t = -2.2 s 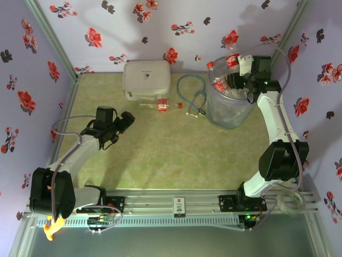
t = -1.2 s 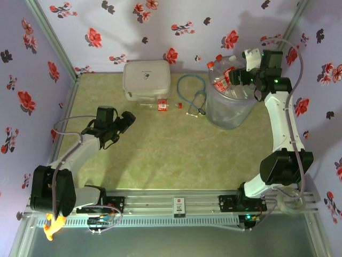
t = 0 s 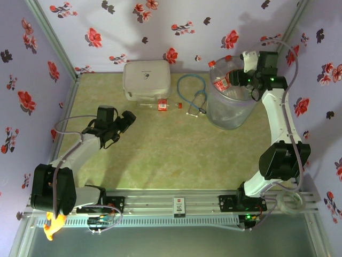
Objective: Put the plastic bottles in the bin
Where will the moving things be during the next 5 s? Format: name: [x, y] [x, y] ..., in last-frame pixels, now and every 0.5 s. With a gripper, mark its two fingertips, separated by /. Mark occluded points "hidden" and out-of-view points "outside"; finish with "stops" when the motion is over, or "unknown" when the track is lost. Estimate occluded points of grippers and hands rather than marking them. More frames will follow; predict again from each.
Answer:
clear bottle with red cap and red barcode label: [159, 105] [159, 105] [159, 105] [159, 105] [160, 104] [168, 113] [167, 114] [167, 116] [170, 116] [176, 113] [178, 113]
robot's left gripper: [121, 131]/[133, 118] [124, 130]/[136, 117] [138, 100]/[152, 100] [152, 102]/[164, 108] [156, 99]/[168, 107] [155, 113]/[168, 121] [166, 110]/[182, 114] [163, 117]/[173, 119] [166, 120]/[173, 122] [175, 116]/[180, 119] [177, 119]/[183, 122]
robot's right gripper: [232, 75]/[244, 73] [216, 74]/[231, 69] [198, 97]/[214, 92] [201, 109]/[219, 106] [201, 109]/[218, 107] [203, 110]/[221, 108] [204, 112]/[222, 109] [204, 113]/[221, 111] [186, 108]/[199, 112] [175, 105]/[187, 110] [175, 103]/[184, 107]

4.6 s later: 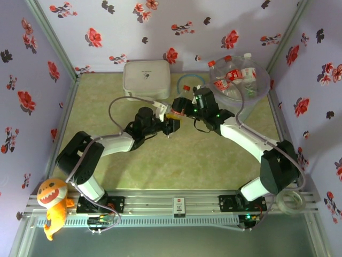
clear bottle with red cap and red barcode label: [177, 112] [178, 114] [199, 88] [227, 71] [266, 68] [256, 76] [251, 79] [254, 80] [255, 80] [255, 80] [258, 82]
robot's left gripper: [176, 117]/[182, 120] [177, 118]/[183, 122] [168, 109]/[181, 116] [178, 93]/[191, 95] [195, 91]/[208, 90] [198, 90]/[210, 89] stops
robot's right gripper: [175, 104]/[186, 108] [175, 103]/[184, 107] [178, 84]/[188, 85] [234, 52]/[246, 53] [261, 52]/[274, 54] [253, 64]/[264, 65] [243, 73]/[253, 75] [249, 63]/[266, 65] [255, 66]/[267, 67] [254, 68]/[266, 70] [258, 64]/[271, 66]

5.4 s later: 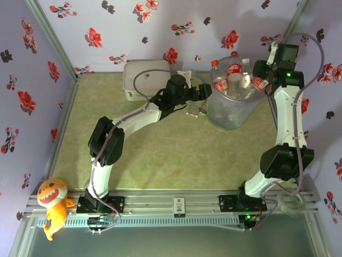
robot's left gripper: [199, 90]/[211, 88] [199, 89]/[211, 88] [199, 90]/[211, 88] [199, 90]/[211, 88] [198, 90]/[210, 89] [193, 92]/[207, 91] [142, 91]/[160, 91] [93, 130]/[113, 126] [86, 130]/[105, 126] [90, 124]/[109, 120] [90, 121]/[109, 118]
robot's right gripper: [259, 68]/[270, 70] [256, 70]/[268, 72] [240, 66]/[250, 67] [227, 85]/[238, 85] [227, 73]/[240, 73] [235, 84]/[249, 84] [226, 125]/[246, 127] [227, 133]/[246, 135] [227, 127]/[246, 129] [228, 122]/[247, 124] [230, 120]/[248, 123]

